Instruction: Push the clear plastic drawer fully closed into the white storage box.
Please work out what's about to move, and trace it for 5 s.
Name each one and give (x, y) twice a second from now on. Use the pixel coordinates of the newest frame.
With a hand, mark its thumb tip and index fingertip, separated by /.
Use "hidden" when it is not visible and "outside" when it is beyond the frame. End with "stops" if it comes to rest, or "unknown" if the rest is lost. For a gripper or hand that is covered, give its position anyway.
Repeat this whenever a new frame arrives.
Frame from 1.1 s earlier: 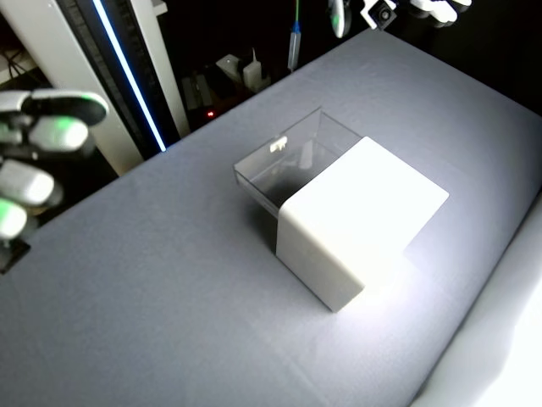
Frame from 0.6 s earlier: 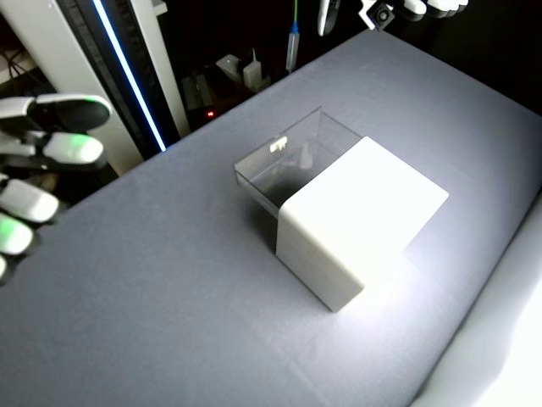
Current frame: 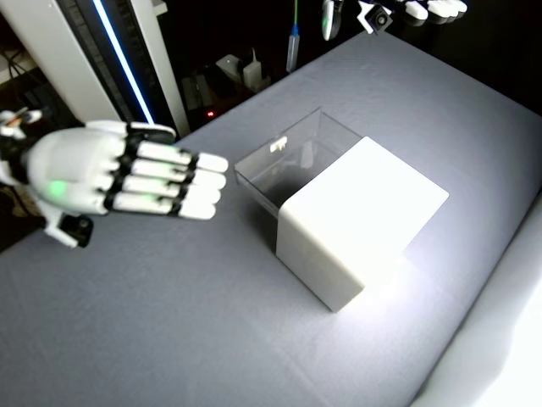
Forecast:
clear plastic drawer: (311, 178) (311, 178) (311, 178) (311, 178) (311, 178) (311, 178) (311, 178) (313, 177) (313, 180) (320, 186) (332, 196)
left robot hand: (174, 135)/(227, 165) (176, 107)/(234, 117) (175, 95)/(233, 102) (182, 90)/(246, 107) (193, 101)/(254, 118) (202, 116)/(261, 135) (207, 125)/(264, 148) (207, 120)/(266, 147) (204, 111)/(264, 132) (206, 115)/(267, 138) (213, 130)/(274, 157)

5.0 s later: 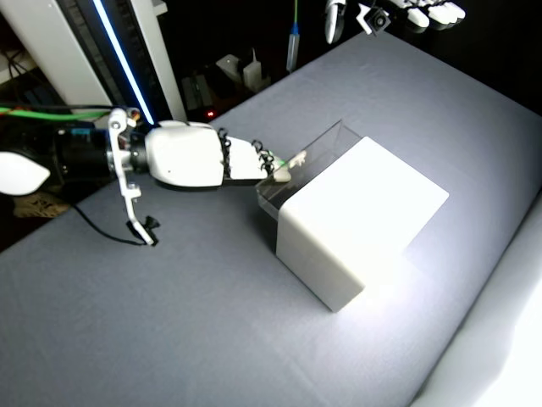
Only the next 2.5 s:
clear plastic drawer: (332, 196) (343, 204) (355, 215) stops
left robot hand: (213, 130)/(274, 157) (223, 148)/(284, 178) (228, 149)/(292, 181) (227, 140)/(292, 163) (200, 137)/(270, 169) (123, 137)/(156, 188)
right robot hand: (329, 43)/(425, 25) (329, 42)/(425, 25) (328, 42)/(424, 25) (330, 42)/(427, 25) (331, 43)/(426, 28) (343, 42)/(434, 21)

